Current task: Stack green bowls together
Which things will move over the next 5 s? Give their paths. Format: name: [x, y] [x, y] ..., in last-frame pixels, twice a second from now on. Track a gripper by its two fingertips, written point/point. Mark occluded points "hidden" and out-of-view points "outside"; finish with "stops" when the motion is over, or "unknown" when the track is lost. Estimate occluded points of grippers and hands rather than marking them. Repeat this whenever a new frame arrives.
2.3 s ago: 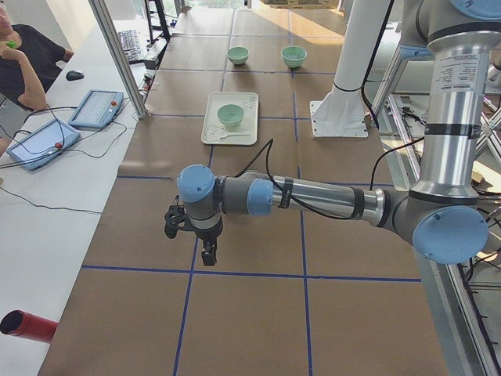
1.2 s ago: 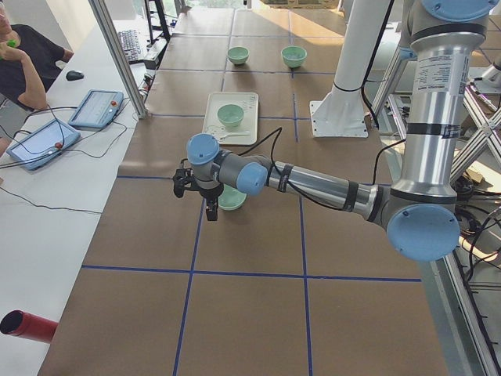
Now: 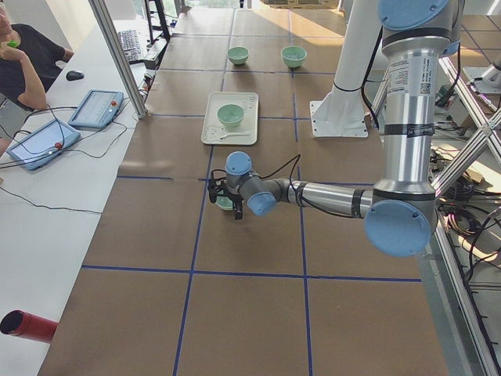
green bowl: [230, 197] [231, 192] [231, 187] [230, 177] [223, 156] [216, 136] [216, 124] [222, 118] [226, 114] [229, 112] [229, 112]
green bowl: [238, 56] [238, 56] [238, 56] [238, 56] [238, 56] [238, 56] [238, 56] [239, 56] [236, 52] [232, 46] [232, 44]
left gripper: [238, 219]/[237, 210] [239, 211]/[237, 204] [239, 204]/[238, 198] [237, 192]/[236, 187] [230, 170]/[231, 166] [223, 148]/[226, 144] [224, 135]/[228, 130] [230, 127]/[235, 122] [234, 121]/[238, 117] [237, 117]/[241, 113] [237, 117]/[242, 113]
right gripper: outside outside outside [241, 27]/[242, 24] [240, 37]/[241, 34] [240, 48]/[241, 45] [240, 52]/[240, 50] [240, 54]/[240, 51] [237, 50]/[238, 48] [234, 45]/[235, 42] [233, 44]/[234, 41]

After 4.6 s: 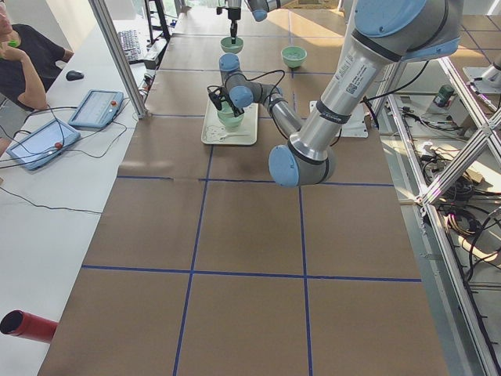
green bowl: [232, 45] [232, 44] [232, 44] [230, 46] [224, 55] [222, 67] [226, 86] [230, 105] stops
left gripper: [237, 116]/[242, 113] [237, 117]/[242, 113] [236, 118]/[241, 114] [235, 118]/[240, 115] [232, 119]/[237, 115] [227, 122]/[232, 118] [218, 130]/[222, 126] [208, 138]/[212, 134] [208, 139]/[211, 135] [207, 141]/[210, 137] [202, 149]/[204, 145]
right gripper: [233, 44]/[234, 42] [233, 44]/[234, 41] [233, 43]/[234, 41] [232, 45]/[233, 43] [227, 52]/[228, 49] [225, 63]/[227, 61] [228, 81]/[230, 78] [232, 99]/[233, 96] [233, 101]/[234, 98] [233, 101]/[235, 98] [231, 80]/[232, 77]

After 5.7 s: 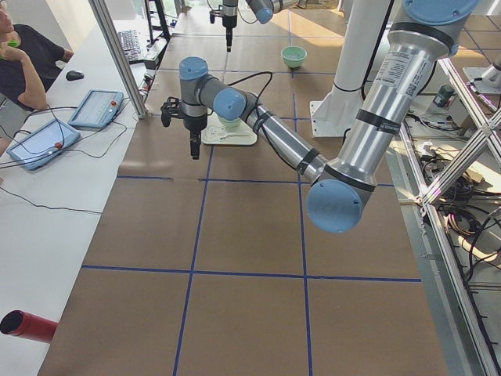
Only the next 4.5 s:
left gripper: [195, 159]/[196, 155] [188, 207]/[193, 207] [202, 246]/[208, 246] [212, 268]/[218, 267] [218, 277]/[224, 276] [220, 281]/[226, 280] stops
right gripper: [229, 52]/[229, 49] [232, 23]/[234, 20] [239, 13]/[241, 12] outside outside outside outside outside outside outside

